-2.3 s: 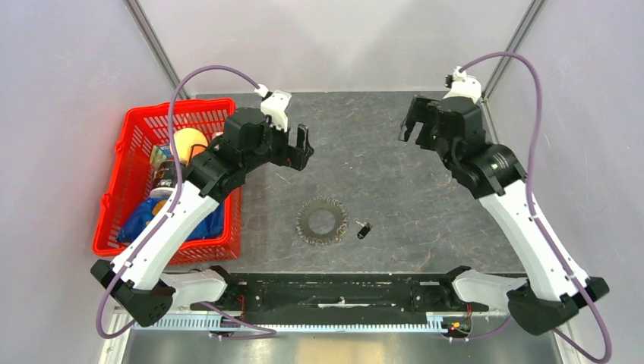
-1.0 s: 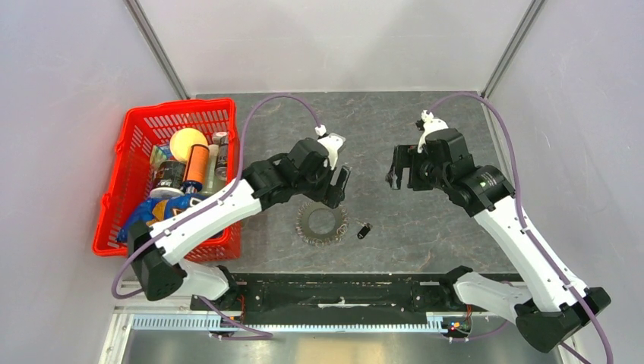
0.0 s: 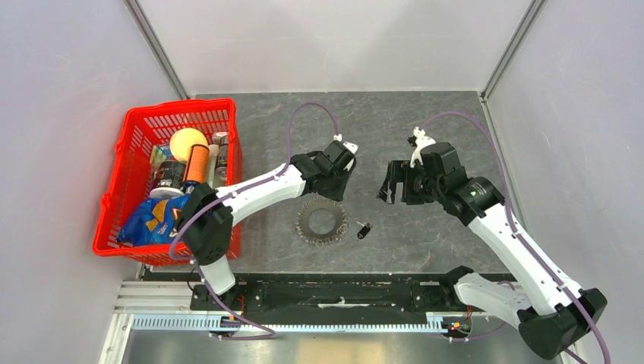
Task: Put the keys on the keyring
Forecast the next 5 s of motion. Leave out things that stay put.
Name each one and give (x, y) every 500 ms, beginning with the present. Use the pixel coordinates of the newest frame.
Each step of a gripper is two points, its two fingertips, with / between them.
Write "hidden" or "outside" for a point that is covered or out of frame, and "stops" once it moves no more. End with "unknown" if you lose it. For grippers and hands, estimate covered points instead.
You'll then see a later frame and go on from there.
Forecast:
robot's left gripper: (335, 194)/(341, 196) (315, 192)/(318, 193) (304, 204)/(308, 205) (297, 208)/(308, 208) (292, 211)/(303, 211) (302, 230)/(311, 230) (311, 238)/(316, 239) stops
robot's right gripper: (379, 195)/(404, 194) (367, 200)/(387, 200) (352, 228)/(367, 225) (332, 240)/(341, 237) (322, 241)/(331, 240) (330, 232)/(340, 231) (342, 236)/(353, 235) (345, 237)/(356, 235) stops

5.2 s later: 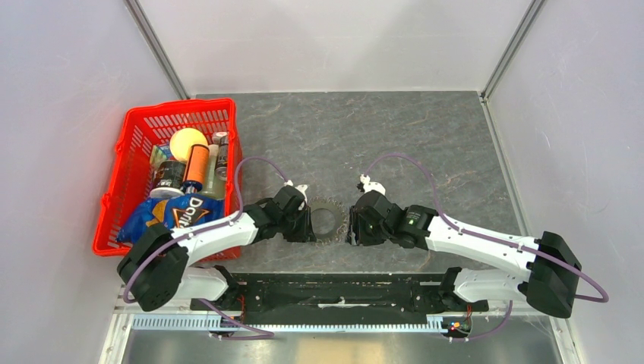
large metal keyring disc with small rings: (322, 221) (322, 221) (322, 221) (322, 221) (323, 219) (323, 221) (324, 228) (320, 245) (319, 257) (341, 267) (343, 267)
robot's left gripper: (312, 239)/(315, 239) (311, 240)/(314, 240) (312, 240)/(314, 240) (313, 240)/(313, 240) (317, 232)/(317, 232) (317, 227)/(317, 227) (319, 222)/(319, 222) (320, 222)/(320, 222) (324, 223)/(324, 223) (324, 224)/(324, 224) (326, 228)/(327, 228)
robot's right gripper: (348, 239)/(360, 238) (348, 239)/(361, 238) (349, 240)/(361, 238) (350, 240)/(362, 239) (351, 238)/(363, 237) (350, 231)/(362, 228) (344, 230)/(354, 224) (331, 231)/(340, 222) (328, 240)/(333, 228) (333, 237)/(338, 224) (349, 237)/(360, 225)

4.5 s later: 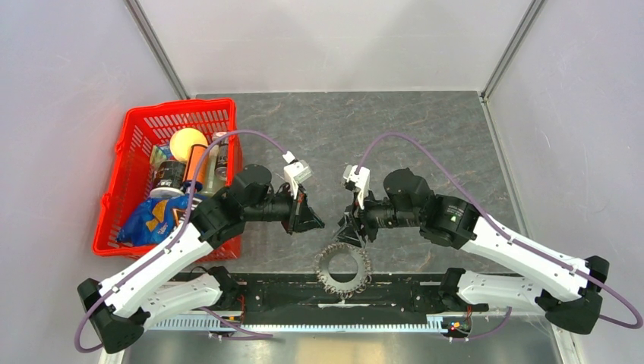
robot's left gripper: (324, 224)/(324, 224) (326, 228)/(327, 229) (326, 227)/(334, 231) (319, 236)/(329, 238) (311, 251)/(321, 252) (313, 252)/(320, 252) (311, 255)/(318, 255) (309, 262)/(316, 262) stops
robot's right gripper: (334, 238)/(339, 224) (349, 237)/(361, 225) (358, 236)/(374, 230) (362, 240)/(379, 236) (361, 244)/(378, 240) (360, 245)/(378, 241) (354, 251)/(370, 247) (357, 253)/(372, 250) (362, 248)/(370, 248) stops

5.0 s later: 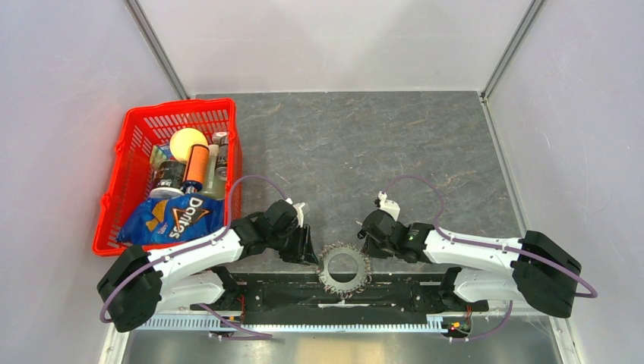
large metal keyring disc with small rings: (343, 267) (342, 267) (342, 258) (341, 239) (338, 240) (330, 247) (332, 239) (332, 226) (328, 226) stops
robot's left gripper: (310, 262)/(317, 262) (310, 262)/(317, 262) (314, 250)/(320, 251) (313, 229)/(318, 232) (316, 227)/(320, 231) (324, 222)/(327, 227) (324, 218)/(324, 225) (322, 213)/(321, 221) (323, 210)/(322, 218) (322, 210)/(321, 215) (322, 212)/(322, 213)
robot's right gripper: (364, 250)/(365, 250) (363, 248)/(363, 248) (352, 233)/(352, 233) (345, 228)/(345, 228) (343, 234)/(343, 234) (339, 228)/(339, 228) (336, 215)/(336, 215) (332, 210)/(332, 210) (329, 210)/(329, 210) stops

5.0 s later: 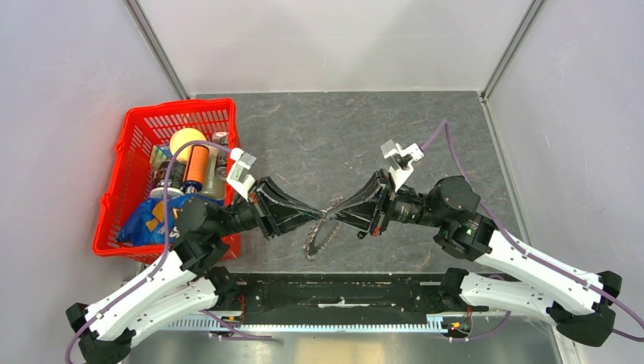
large metal keyring disc with small rings: (324, 228) (324, 240) (324, 239) (323, 242) (322, 245) (321, 250) (319, 256) stops
robot's left gripper: (322, 212)/(322, 213) (322, 212)/(322, 212) (322, 215)/(322, 215) (323, 224)/(323, 224) (321, 229)/(321, 229) (317, 231)/(317, 231) (318, 235)/(318, 235) stops
robot's right gripper: (326, 212)/(326, 212) (326, 211)/(326, 211) (335, 218)/(334, 208) (349, 208)/(359, 198) (359, 212)/(374, 209) (363, 213)/(380, 211) (359, 224)/(377, 219) (376, 234)/(376, 234) (367, 239)/(367, 239) (358, 230)/(358, 230) (365, 210)/(365, 210)

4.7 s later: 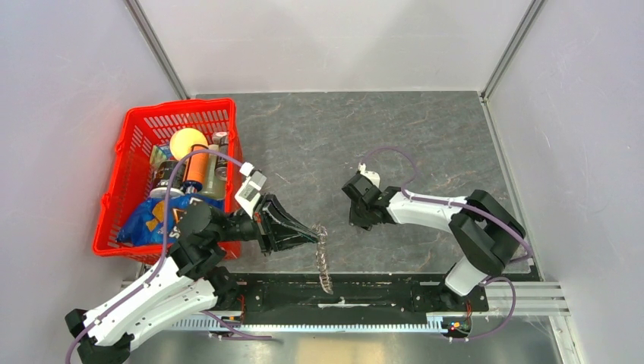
small key with black head: (364, 223) (365, 221) (365, 221) (365, 221) (365, 221) (365, 221) (366, 221) (376, 224) (382, 228) (385, 230) hidden
robot's right gripper: (355, 221)/(355, 221) (372, 206)/(372, 206) (377, 202)/(383, 204) (365, 209)/(380, 209) (359, 220)/(359, 220) (359, 226)/(359, 226) (361, 224)/(361, 224) (377, 217)/(377, 217) (392, 220)/(392, 220) (385, 221)/(391, 223) (378, 232)/(384, 234)

